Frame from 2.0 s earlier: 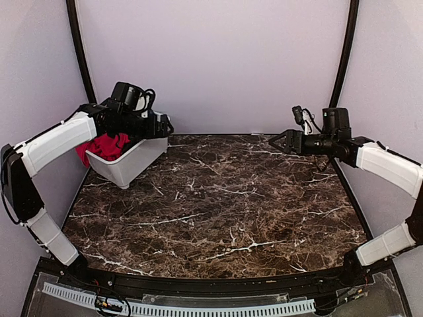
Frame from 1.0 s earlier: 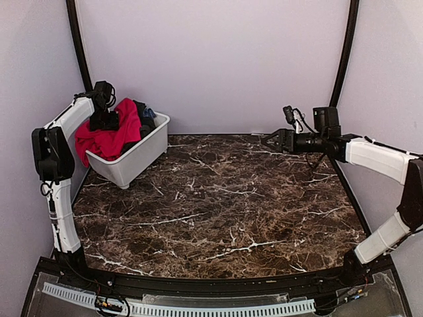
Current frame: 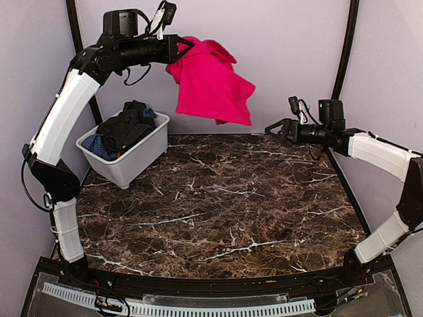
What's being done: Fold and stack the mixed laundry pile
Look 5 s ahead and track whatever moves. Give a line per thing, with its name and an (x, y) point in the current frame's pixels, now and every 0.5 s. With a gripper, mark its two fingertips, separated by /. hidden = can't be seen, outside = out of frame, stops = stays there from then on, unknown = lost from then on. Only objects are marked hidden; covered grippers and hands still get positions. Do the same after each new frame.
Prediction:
red T-shirt: (211, 84) (228, 143) (228, 186) (229, 210) (234, 207) (239, 205) (239, 205) (238, 205) (238, 204) (238, 202) (248, 174)
robot's left gripper: (190, 46)/(191, 46) (197, 124)/(215, 126) (174, 190)/(190, 193) (188, 216)/(200, 217) (214, 194)/(219, 194) (187, 219)/(195, 217) (198, 236)/(207, 234) (203, 241)/(209, 239) (207, 240)/(207, 240) (189, 210)/(189, 210) (160, 170)/(160, 170)
robot's right gripper: (266, 131)/(278, 134) (286, 131)/(299, 136) (261, 183)/(274, 182) (250, 207)/(263, 208) (260, 173)/(273, 177) (223, 193)/(231, 187) (221, 229)/(228, 220) (224, 234)/(228, 228) (226, 224)/(227, 223) (266, 157)/(266, 157) (316, 116)/(317, 116)

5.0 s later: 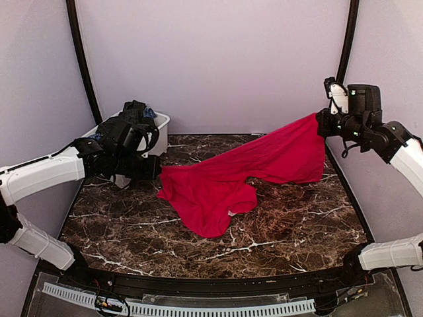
red T-shirt: (248, 174) (263, 157) (266, 156) (259, 143) (252, 135) (244, 115) (237, 142) (240, 192) (239, 197) (239, 197) (240, 207)
robot's left gripper: (160, 170)/(160, 170) (165, 135)/(165, 135) (169, 130)/(169, 131) (164, 102)/(164, 102) (169, 82)/(169, 82) (163, 41)/(164, 41) (174, 104)/(174, 104) (183, 201)/(193, 206) (175, 197)/(187, 199) (168, 223)/(176, 223) (169, 250)/(177, 252)
robot's right gripper: (316, 116)/(317, 116) (337, 94)/(337, 94) (334, 94)/(334, 94) (346, 68)/(346, 68) (338, 64)/(338, 64) (324, 32)/(324, 32) (312, 124)/(312, 124) (307, 175)/(323, 183) (295, 179)/(313, 187) (280, 185)/(298, 190) (276, 176)/(293, 180)

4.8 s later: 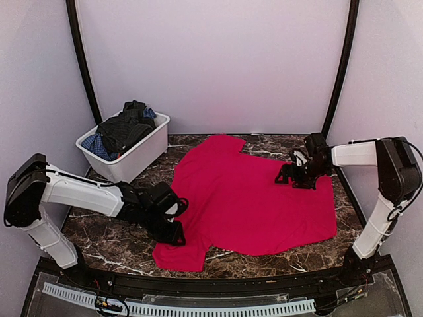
red T-shirt: (242, 204) (235, 212) (231, 212) (228, 212) (225, 212) (225, 212) (225, 211) (224, 206) (224, 204) stops
robot's left gripper: (177, 243)/(183, 244) (172, 206)/(181, 206) (185, 171)/(193, 171) (182, 167)/(187, 167) (165, 169)/(172, 169) (177, 166)/(188, 168) (180, 169)/(187, 171) (172, 159)/(177, 160) (169, 155)/(180, 157) (184, 153)/(197, 154) (176, 166)/(189, 166)
robot's right gripper: (275, 181)/(292, 185) (281, 174)/(299, 177) (281, 174)/(299, 176) (277, 171)/(296, 172) (276, 164)/(295, 165) (286, 171)/(304, 173) (281, 177)/(297, 177) (278, 168)/(291, 165) (284, 165)/(297, 165) (290, 189)/(298, 188) (287, 196)/(293, 195)

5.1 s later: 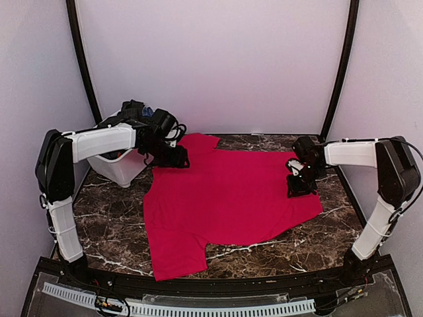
red T-shirt: (223, 201) (223, 201) (223, 201) (223, 201) (223, 201) (223, 201) (223, 201) (224, 200) (227, 196) (229, 191) (230, 183)
robot's left gripper: (176, 166)/(189, 166) (176, 164)/(189, 164) (176, 166)/(189, 166) (174, 170)/(186, 170) (165, 214)/(176, 213) (147, 245)/(158, 242) (147, 253)/(156, 250) (153, 245)/(154, 244) (152, 225)/(152, 225) (157, 198)/(157, 197) (159, 183)/(159, 183)
robot's right gripper: (288, 196)/(294, 195) (290, 200)/(296, 199) (292, 199)/(294, 198) (295, 192)/(295, 192) (298, 197)/(298, 197) (315, 209)/(315, 210) (326, 215)/(326, 216) (329, 215)/(330, 215) (333, 214)/(334, 214) (334, 209)/(334, 210) (336, 203)/(336, 203)

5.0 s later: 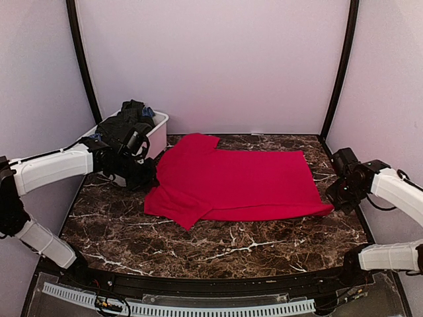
robot's left gripper: (158, 184)/(159, 184) (161, 174)/(161, 174) (165, 170)/(165, 169) (166, 167)/(168, 166) (145, 186)/(158, 182) (145, 200)/(155, 198) (149, 201)/(150, 201) (143, 198)/(144, 198) (137, 198)/(147, 196) (158, 196)/(167, 193) (150, 193)/(158, 190)
robot's right gripper: (336, 203)/(336, 203) (333, 200)/(333, 200) (329, 195)/(329, 195) (320, 187)/(323, 190) (309, 187)/(321, 196) (295, 197)/(306, 205) (294, 197)/(307, 204) (297, 198)/(310, 206) (303, 194)/(317, 201) (255, 186)/(265, 189) (187, 203)/(196, 203)

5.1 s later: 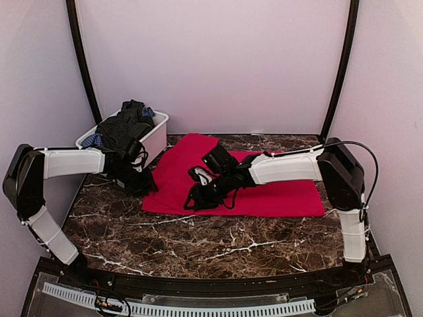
red T-shirt: (229, 180) (229, 180) (229, 180) (229, 180) (229, 180) (229, 180) (229, 180) (229, 180) (229, 181) (230, 189) (231, 200)
robot's left gripper: (150, 194)/(158, 190) (151, 196)/(159, 193) (152, 199)/(160, 195) (156, 197)/(157, 197) (159, 186)/(159, 186) (166, 173)/(166, 173) (168, 166)/(174, 164) (158, 166)/(173, 162) (161, 199)/(177, 199) (160, 214)/(177, 215) (151, 237)/(168, 237)
robot's right gripper: (185, 208)/(194, 208) (187, 213)/(196, 214) (193, 214)/(193, 214) (194, 213)/(195, 213) (198, 199)/(198, 199) (205, 180)/(206, 180) (208, 177)/(213, 179) (233, 164)/(250, 164) (251, 209)/(268, 207) (253, 219)/(269, 219) (255, 240)/(271, 240)

